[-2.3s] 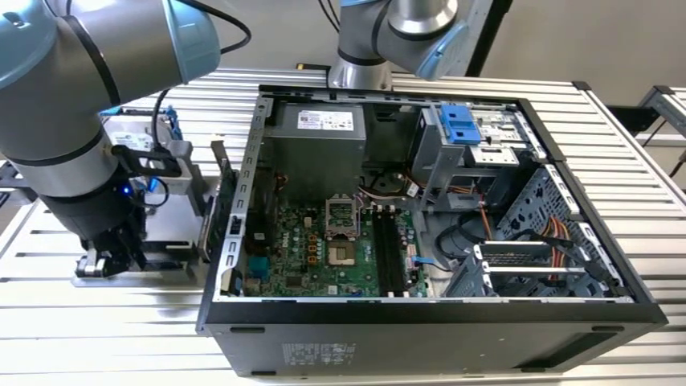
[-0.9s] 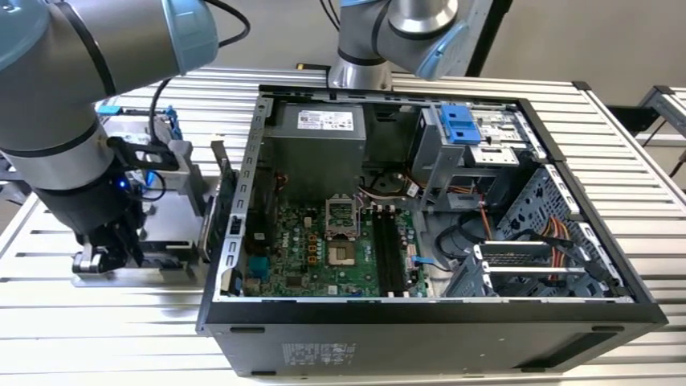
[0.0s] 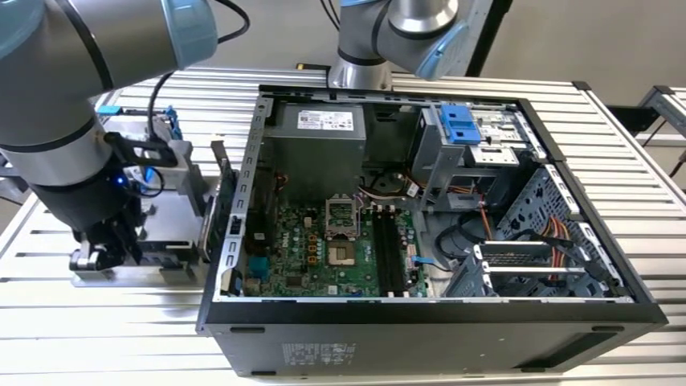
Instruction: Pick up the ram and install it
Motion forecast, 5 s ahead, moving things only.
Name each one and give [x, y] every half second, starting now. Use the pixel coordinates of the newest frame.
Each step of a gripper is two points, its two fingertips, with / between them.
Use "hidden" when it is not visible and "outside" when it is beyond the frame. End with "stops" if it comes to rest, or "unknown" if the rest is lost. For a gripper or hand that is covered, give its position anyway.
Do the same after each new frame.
RAM stick: [132, 261] [131, 259] [129, 257] [127, 254] [126, 252] [124, 250] [122, 248] [119, 246] [117, 244] [115, 242] [113, 239]
gripper: [133, 261]/[133, 261] [131, 259]/[131, 259] [130, 257]/[130, 257] [129, 255]/[129, 255] [127, 253]/[127, 253] [125, 251]/[125, 251] [124, 248]/[124, 248] [122, 246]/[122, 246] [120, 244]/[120, 244] stops

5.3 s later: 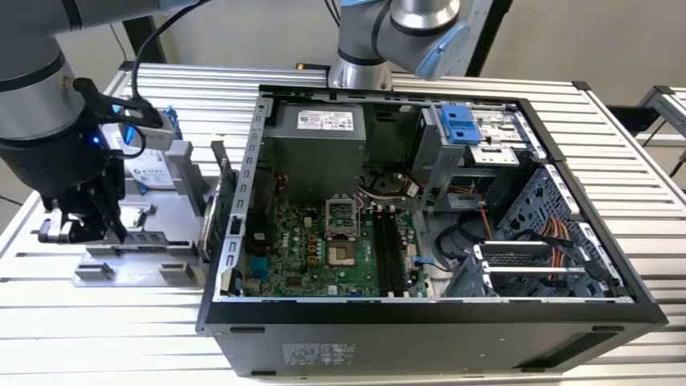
RAM stick: [111, 237] [109, 235] [107, 232] [105, 229] [102, 226] [99, 223] [98, 221] [96, 218] [94, 215] [90, 210] [85, 206]
gripper: [116, 238]/[116, 238] [114, 235]/[114, 235] [113, 233]/[113, 233] [111, 230]/[111, 230] [109, 226]/[109, 226] [107, 224]/[107, 224] [106, 222]/[106, 222] [105, 220]/[105, 220] [103, 217]/[103, 217] [99, 212]/[99, 212] [96, 207]/[96, 207]

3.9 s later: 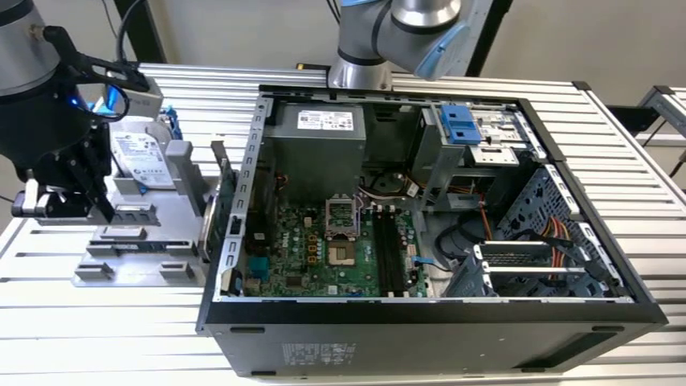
RAM stick: [94, 216] [90, 211] [86, 207] [82, 203] [78, 198] [75, 193] [72, 188] [68, 185] stops
gripper: [103, 218]/[103, 218] [100, 213]/[100, 213] [96, 208]/[96, 208] [92, 203]/[92, 203] [89, 197]/[89, 197] [85, 193]/[85, 193] [82, 188]/[82, 188] [79, 184]/[79, 184] stops

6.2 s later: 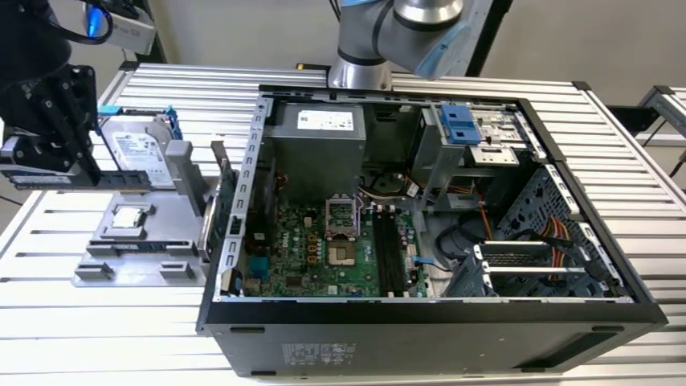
RAM stick: [78, 181] [89, 181] [99, 181] [108, 181] [117, 181] [125, 181] [131, 180] [134, 178] [138, 177] [145, 177] [153, 177]
gripper: [90, 181]/[90, 181] [101, 181]/[101, 181] [109, 181]/[109, 181] [119, 181]/[119, 181] [128, 181]/[128, 181] [138, 181]/[138, 181] [144, 181]/[144, 181] [144, 177]/[144, 177] [150, 177]/[150, 177] [158, 177]/[158, 177] [165, 177]/[165, 177]

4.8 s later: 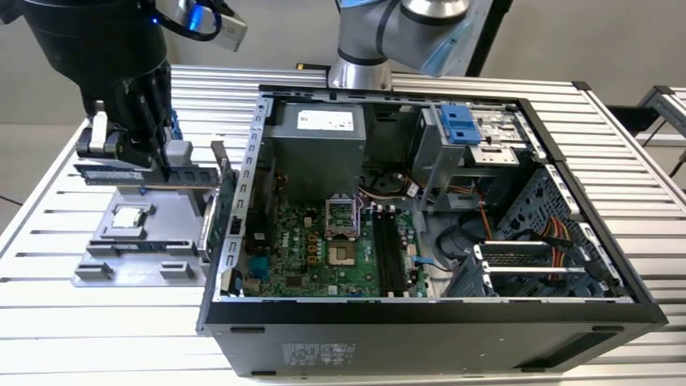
RAM stick: [149, 177] [159, 177] [168, 177] [191, 178] [202, 178] [212, 178] [223, 178] [235, 178] [247, 178] [259, 178] [270, 178]
gripper: [162, 177]/[162, 177] [171, 177]/[171, 177] [180, 177]/[180, 177] [205, 178]/[205, 178] [215, 178]/[215, 178] [226, 178]/[226, 178] [237, 178]/[237, 178] [248, 178]/[248, 178] [259, 178]/[259, 178] [270, 178]/[270, 178] [281, 179]/[281, 179]

